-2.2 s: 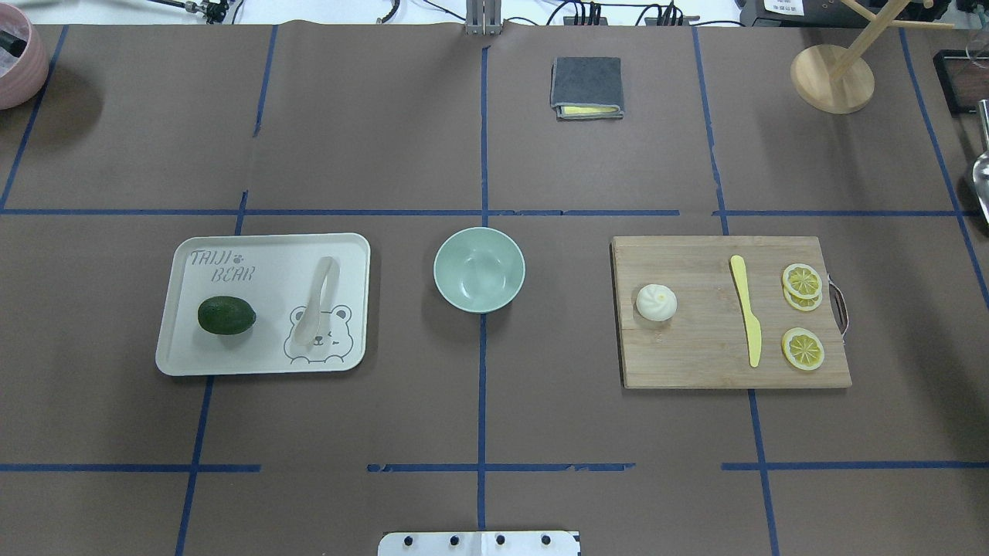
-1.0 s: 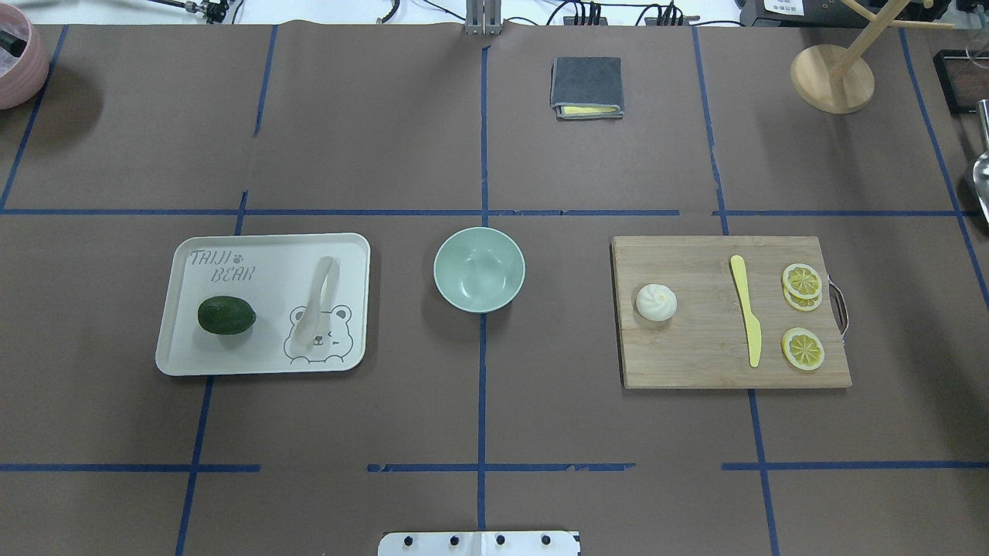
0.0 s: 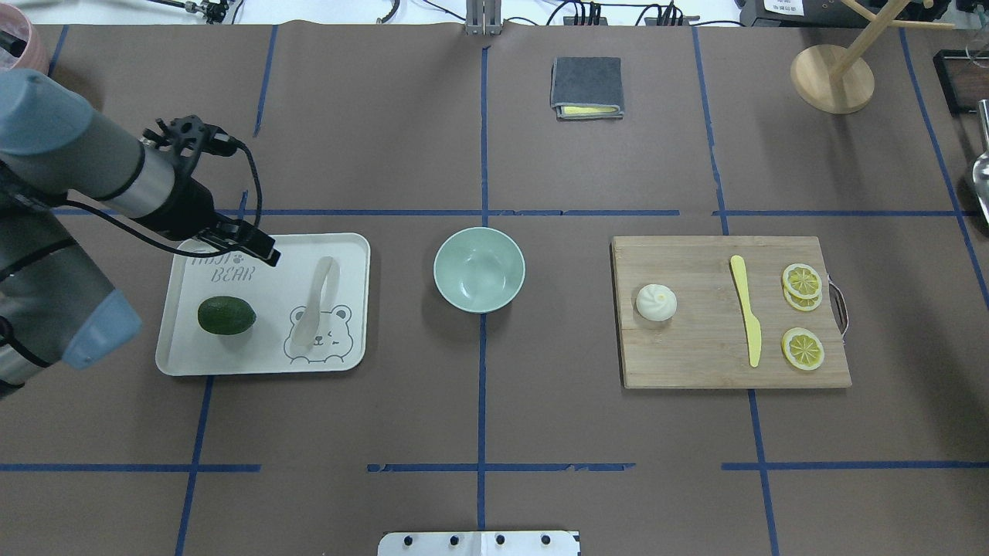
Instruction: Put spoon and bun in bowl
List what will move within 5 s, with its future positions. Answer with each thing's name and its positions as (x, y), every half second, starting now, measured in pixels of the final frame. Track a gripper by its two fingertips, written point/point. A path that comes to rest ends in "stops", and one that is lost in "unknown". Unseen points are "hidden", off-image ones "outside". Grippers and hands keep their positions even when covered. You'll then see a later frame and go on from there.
white ceramic spoon: (314, 304) (314, 304) (315, 304) (314, 299) (323, 287) (387, 260) (451, 244) (480, 254) stops
robot's left gripper: (232, 247)/(279, 260) (299, 289)/(348, 298) (296, 293)/(342, 302) (316, 293)/(331, 296) (333, 287)/(336, 287) (396, 254)/(400, 255) (467, 228)/(471, 228) (459, 239)/(476, 240) (365, 200)/(421, 211) (236, 154)/(290, 174) (198, 149)/(253, 170)
robot's right gripper: outside outside outside outside outside outside outside (970, 209)/outside (860, 227)/(913, 222) (728, 263)/(783, 268) (658, 305)/(709, 310)

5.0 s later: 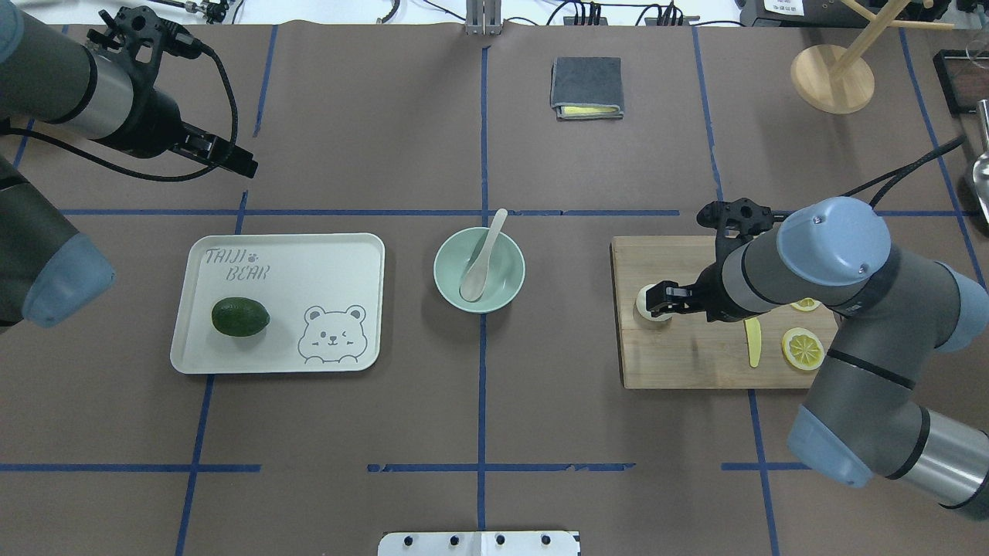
white bun: (655, 303) (655, 302) (655, 302) (652, 297) (607, 268) (510, 251) (480, 274) (480, 285) stops
robot's left gripper: (198, 149)/(253, 170) (197, 149)/(252, 170) (197, 149)/(253, 170) (197, 150)/(252, 170) (196, 150)/(252, 170) (193, 152)/(249, 172) (192, 152)/(248, 172) (180, 146)/(237, 167) (114, 145)/(169, 172) outside/(4, 156) outside
robot's right gripper: (656, 308)/(707, 312) (648, 318)/(685, 320) (646, 312)/(679, 314) (656, 308)/(664, 308) (616, 276)/(622, 276) (514, 256)/(520, 257) (477, 275)/(486, 277) (470, 260)/(524, 269) (604, 217)/(663, 226) (851, 178)/(910, 179) outside

